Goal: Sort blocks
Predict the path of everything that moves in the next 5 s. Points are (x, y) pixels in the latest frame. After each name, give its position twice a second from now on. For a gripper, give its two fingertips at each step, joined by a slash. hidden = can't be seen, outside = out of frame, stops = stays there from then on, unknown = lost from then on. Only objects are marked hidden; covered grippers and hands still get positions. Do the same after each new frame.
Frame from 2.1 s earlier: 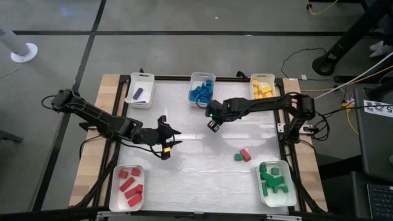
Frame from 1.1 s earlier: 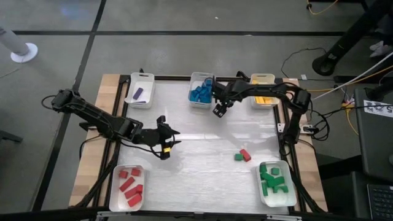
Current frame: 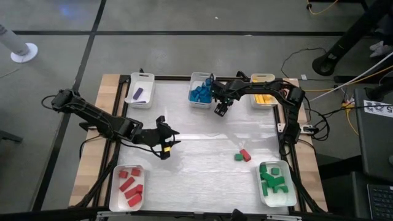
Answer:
small red block: hidden hidden hidden (181, 136) (180, 135) (179, 135) (175, 133) (171, 134) (171, 140) (173, 143) (174, 146)
robot's left gripper: (180, 134)/(181, 141) (179, 134)/(180, 141) (173, 130)/(175, 137) (172, 130)/(174, 137) (171, 135)/(170, 142) (174, 136)/(173, 144) (171, 124)/(173, 131) (160, 132)/(161, 136) (163, 131)/(163, 136) (169, 135)/(168, 141) (171, 137)/(169, 144)
robot's right gripper: (222, 109)/(226, 102) (219, 111)/(221, 107) (211, 124)/(213, 122) (188, 136)/(188, 133) (179, 141)/(177, 136) (179, 140)/(177, 135) (175, 136)/(173, 130) (169, 139)/(167, 132) (168, 143)/(168, 135) (170, 147)/(171, 139) (172, 150)/(173, 142)

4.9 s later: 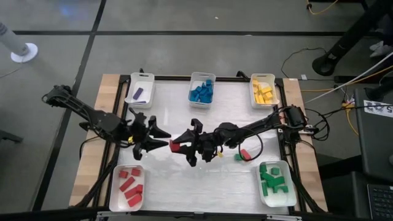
small red block: (174, 146) (174, 145) (174, 143) (174, 141) (174, 140) (174, 140) (169, 142) (158, 147) (147, 152) (138, 169) hidden
robot's left gripper: (171, 137)/(168, 144) (175, 140)/(172, 146) (175, 141)/(171, 148) (180, 138)/(177, 145) (179, 140)/(178, 143) (179, 140)/(178, 143) (179, 140)/(178, 143) (173, 135)/(171, 138) (156, 147)/(154, 150) (139, 171)/(138, 175) (134, 176)/(135, 181)
robot's right gripper: (172, 150)/(173, 143) (172, 150)/(173, 142) (172, 148)/(173, 141) (172, 147)/(173, 139) (171, 145)/(172, 137) (171, 145)/(172, 137) (170, 143)/(172, 133) (169, 130)/(175, 117) (187, 120)/(193, 111) (199, 114)/(204, 107) (217, 112)/(223, 101)

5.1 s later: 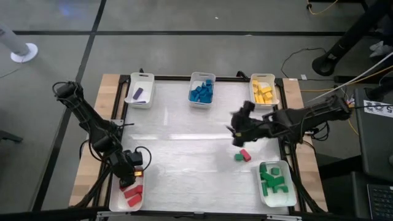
robot's left gripper: (134, 176)/(135, 181) (145, 174)/(145, 179) (148, 172)/(148, 178) (149, 172)/(148, 177) (150, 171)/(149, 177) (150, 171)/(149, 177) (151, 169)/(150, 175) (163, 159)/(163, 165) (180, 161)/(180, 168) (193, 159)/(193, 166) (193, 159)/(193, 166)
robot's right gripper: (224, 123)/(228, 111) (230, 148)/(233, 137) (237, 156)/(240, 146) (238, 161)/(240, 150) (241, 162)/(243, 151) (240, 162)/(240, 152) (237, 160)/(238, 155) (243, 170)/(244, 164) (270, 185)/(272, 179) (283, 194)/(287, 186) (277, 198)/(281, 190)

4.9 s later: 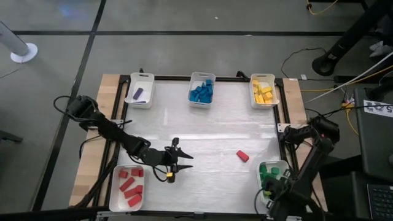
long red block: (243, 156) hidden hidden hidden hidden hidden hidden hidden hidden hidden (210, 164)
robot's right gripper: (278, 194)/(282, 187) (253, 190)/(257, 184) (239, 164)/(244, 159) (244, 161)/(249, 155) (246, 159)/(251, 154) (246, 161)/(249, 154) (246, 161)/(248, 154) (243, 160)/(245, 153) (240, 161)/(242, 154) (234, 161)/(235, 157) (210, 169)/(211, 164)

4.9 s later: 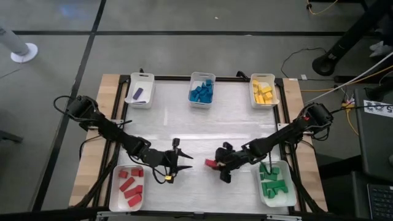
long red block: (211, 163) (205, 167) (202, 165) (200, 166) (199, 166) (198, 166) (199, 165) (197, 166) (176, 167) (150, 170) (133, 176)
robot's left gripper: (193, 159)/(192, 166) (194, 160)/(193, 167) (201, 164)/(198, 170) (203, 163)/(201, 169) (204, 164)/(202, 170) (204, 165)/(203, 168) (204, 165)/(203, 168) (204, 167)/(202, 170) (189, 165)/(187, 169) (145, 167)/(143, 171) (134, 175)/(133, 179)
robot's right gripper: (214, 168)/(214, 163) (207, 172)/(207, 167) (203, 171)/(203, 165) (201, 171)/(200, 166) (199, 169)/(199, 164) (198, 168)/(198, 163) (199, 170)/(198, 163) (199, 170)/(198, 161) (208, 163)/(207, 155) (215, 152)/(216, 144) (218, 151)/(219, 144)

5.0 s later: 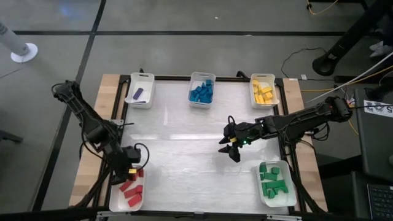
robot's left gripper: (134, 175)/(133, 179) (131, 175)/(132, 182) (148, 147)/(147, 154) (135, 112)/(134, 120) (138, 112)/(138, 119) (140, 111)/(140, 118) (142, 109)/(143, 116) (143, 107)/(145, 114) (146, 108)/(149, 114) stops
robot's right gripper: (218, 151)/(219, 144) (218, 148)/(219, 140) (228, 136)/(228, 127) (254, 115)/(255, 106) (246, 129)/(245, 119) (232, 126)/(229, 118) (233, 115)/(230, 108) (238, 114)/(236, 108) (249, 120)/(245, 113) (251, 124)/(248, 117) (249, 121)/(247, 114)

